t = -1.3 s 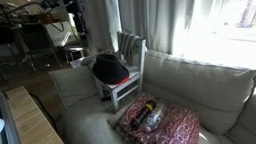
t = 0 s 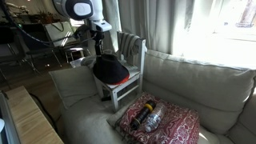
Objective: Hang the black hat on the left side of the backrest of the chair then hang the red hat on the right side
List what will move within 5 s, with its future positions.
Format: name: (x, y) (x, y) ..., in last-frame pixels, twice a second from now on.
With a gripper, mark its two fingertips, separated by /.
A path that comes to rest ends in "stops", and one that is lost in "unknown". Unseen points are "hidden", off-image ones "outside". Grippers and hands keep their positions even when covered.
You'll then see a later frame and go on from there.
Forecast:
black hat: (110, 69) (110, 69) (110, 69) (110, 67) (110, 64) (106, 55) (99, 43) (93, 31) (98, 25) (107, 23) (118, 31)
gripper: (101, 59)/(101, 53) (104, 62)/(105, 59) (105, 61)/(105, 60) (105, 58)/(105, 56) (105, 55)/(105, 54) (103, 48)/(103, 48) (97, 38)/(97, 38) (87, 23)/(87, 23) (88, 11)/(88, 11) (100, 17)/(100, 16) (112, 24)/(111, 24)

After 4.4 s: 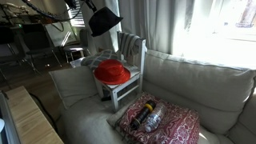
black hat: (104, 22) (118, 30) (118, 36) (117, 39) (116, 42) stops
gripper: (97, 15)/(97, 14) (111, 23)/(111, 23) (111, 29)/(110, 29) (110, 31)/(107, 28) (111, 29)/(108, 24) (107, 33)/(104, 28) (102, 47)/(100, 42) (101, 51)/(100, 45) (103, 62)/(103, 55) (104, 67)/(106, 60) (106, 69)/(107, 66)

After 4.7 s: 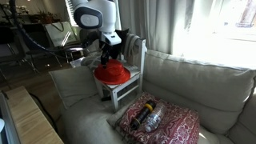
red sequined hat: (112, 72) (112, 72) (111, 73) (111, 73) (114, 68) (119, 59) (126, 46) (133, 33) (139, 29) (141, 37) (140, 45)
gripper: (105, 68)/(107, 62) (105, 70)/(107, 65) (104, 71)/(105, 67) (105, 69)/(105, 68) (108, 61)/(109, 60) (111, 57)/(111, 56) (116, 50)/(116, 49) (126, 23)/(126, 23) (135, 17)/(136, 16) (139, 27)/(140, 27) (139, 37)/(139, 36)

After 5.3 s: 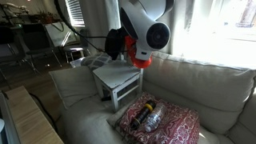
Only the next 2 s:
gripper: (138, 42)/(139, 41) (135, 47)/(142, 42) (139, 54)/(149, 44) (143, 44)/(150, 32) (132, 22)/(133, 10)

